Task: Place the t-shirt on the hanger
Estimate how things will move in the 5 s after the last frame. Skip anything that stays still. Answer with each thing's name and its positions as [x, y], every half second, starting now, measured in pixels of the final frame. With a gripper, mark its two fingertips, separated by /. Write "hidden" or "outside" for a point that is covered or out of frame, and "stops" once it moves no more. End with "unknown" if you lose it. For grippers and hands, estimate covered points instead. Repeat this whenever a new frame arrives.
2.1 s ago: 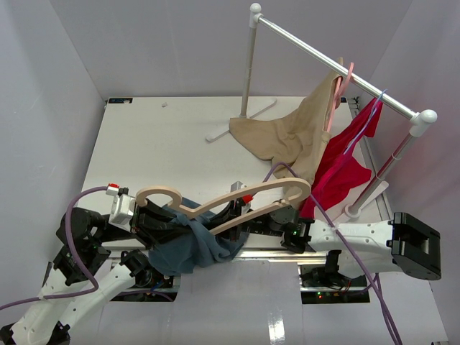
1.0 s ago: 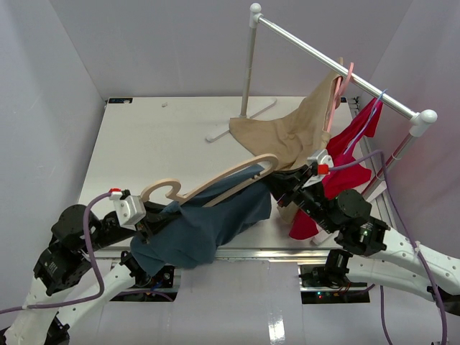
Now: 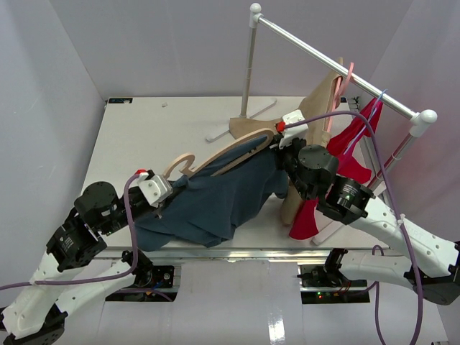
blue t-shirt: [213, 197] [215, 191] [212, 201] [219, 213] [213, 206] [222, 202] [227, 200] [241, 187] [240, 186] [242, 187] [236, 180]
wooden hanger: [206, 175] [208, 173] [210, 185] [216, 200] [222, 181] [225, 178] [233, 175] [246, 159] [248, 157] [252, 158] [247, 147]
robot's left gripper: [183, 184]/[184, 185] [188, 182]/[189, 184] [194, 203]/[194, 205] [202, 214]/[202, 216] [193, 190]/[196, 193] [176, 181]/[182, 188] [171, 182]/[178, 189] [151, 182]/[161, 190] [147, 183]/[159, 190] [153, 180]/[153, 180] [139, 178]/[139, 178]
robot's right gripper: [275, 136]/[275, 136] [268, 121]/[269, 121] [234, 177]/[238, 164] [212, 205]/[209, 181] [203, 171]/[203, 170] [214, 164]/[215, 164] [220, 163]/[220, 162] [240, 140]/[240, 139] [241, 141]/[241, 140] [247, 144]/[247, 143] [242, 127]/[242, 126]

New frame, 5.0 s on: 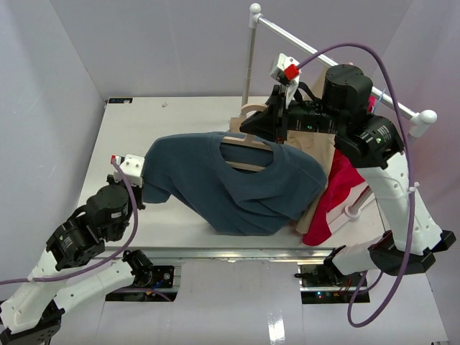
blue t-shirt: [236, 180] [229, 171] [222, 172] [213, 198] [212, 202] [214, 206] [217, 202] [218, 204] [215, 205] [194, 207] [191, 206]
wooden hanger: [246, 146] [241, 134] [233, 136] [217, 175] [217, 181] [219, 183] [219, 181] [221, 182] [215, 186] [189, 184] [180, 183]
robot's left gripper: [139, 178]/[139, 178] [123, 175]/[123, 175] [122, 169]/[141, 175] [200, 157]/[209, 172] [217, 175]/[220, 183] [223, 180]/[223, 180] [205, 170]/[214, 187] [189, 181]/[200, 198] [193, 184]/[199, 194] [164, 179]/[174, 188] [154, 179]/[165, 187]
robot's right gripper: [241, 126]/[241, 125] [250, 102]/[250, 102] [236, 115]/[236, 115] [208, 159]/[207, 158] [210, 166]/[209, 165] [210, 167]/[210, 166] [212, 166]/[212, 165] [214, 170]/[213, 169] [214, 172]/[213, 164] [233, 155]/[240, 146] [237, 176]/[243, 169]

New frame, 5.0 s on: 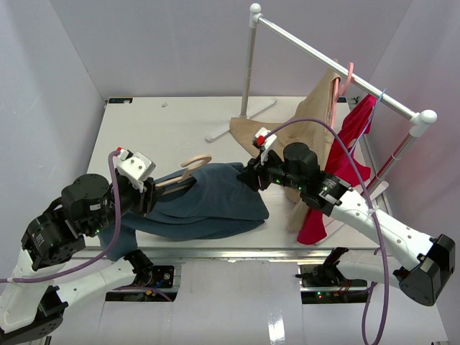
blue t-shirt: [190, 206] [191, 205] [189, 205] [189, 207] [200, 208] [213, 200] [216, 191] [218, 192] [222, 181] [222, 145] [232, 148]
wooden hanger: [180, 183] [180, 182] [183, 183] [189, 185] [204, 185] [218, 163] [216, 150] [217, 152] [219, 146] [226, 102] [247, 110]
robot's left gripper: [154, 179]/[165, 187] [155, 180]/[165, 188] [156, 181]/[166, 189] [163, 183]/[172, 192] [178, 180]/[186, 191] [190, 157]/[198, 167] [169, 132]/[192, 149] [172, 132]/[197, 155] [178, 126]/[202, 152] [170, 158]/[190, 167] [154, 158]/[178, 167]
robot's right gripper: [237, 176]/[243, 169] [241, 164]/[241, 164] [241, 140]/[242, 139] [249, 160]/[255, 144] [240, 190]/[240, 167] [243, 178]/[243, 176] [241, 163]/[242, 161] [245, 171]/[245, 169] [249, 168]/[249, 166] [251, 135]/[252, 134] [270, 144]/[271, 142]

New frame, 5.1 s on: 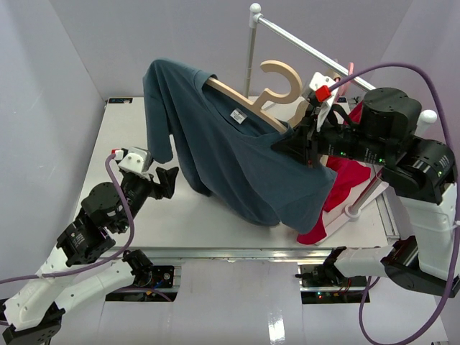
blue t-shirt: [234, 148] [236, 163] [242, 174] [248, 175] [255, 158] [261, 137] [269, 133] [274, 130] [272, 132] [271, 137] [269, 137]
wooden hanger: [249, 111] [256, 120] [254, 123] [258, 117] [275, 92] [285, 70] [295, 66] [301, 62] [297, 63] [297, 71] [297, 71]
robot's left gripper: [155, 158]/[178, 167] [182, 158]/[182, 158] [165, 155]/[187, 164] [165, 155]/[189, 170] [186, 169]/[207, 181] [180, 172]/[201, 185] [179, 172]/[201, 185] [183, 173]/[204, 186] [182, 175]/[203, 188] [185, 174]/[205, 190] [205, 157]/[224, 175]
robot's right gripper: [271, 145]/[272, 143] [277, 157]/[278, 155] [279, 151]/[280, 149] [274, 159]/[276, 159] [278, 131]/[279, 131] [269, 102]/[270, 102] [271, 95]/[273, 96] [280, 89]/[281, 90] [275, 88]/[282, 92] [272, 76]/[295, 89] [278, 80]/[307, 86]

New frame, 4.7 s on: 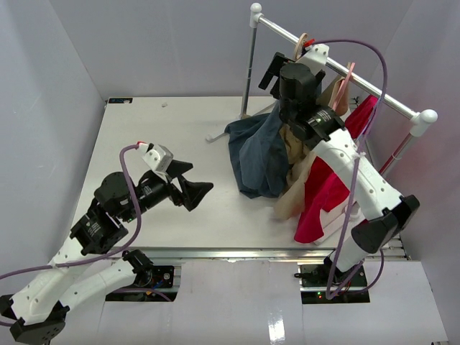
blue t-shirt: [269, 137] [268, 137] [268, 137] [268, 137] [268, 137] [273, 133] [279, 127] [275, 129] [272, 130] stops
wooden hanger: [297, 72] [296, 71] [296, 70] [296, 70] [296, 70] [301, 71] [308, 72] [304, 72] stops
robot's left gripper: [194, 165]/[212, 183] [222, 156]/[235, 170] [254, 153]/[265, 168] [263, 146]/[263, 146] [239, 119]/[247, 126] [271, 118]/[283, 131] [267, 120]/[272, 124] [252, 96]/[267, 105] [226, 118]/[245, 129] [212, 150]/[230, 159] [226, 166]/[240, 176]
robot's right gripper: [270, 72]/[296, 82] [272, 91]/[300, 92] [280, 104]/[308, 101] [283, 112]/[311, 107] [291, 119]/[319, 113] [299, 120]/[328, 115] [304, 122]/[334, 117] [304, 124]/[334, 119] [306, 125]/[335, 119] [298, 128]/[327, 121] [277, 145]/[303, 137]

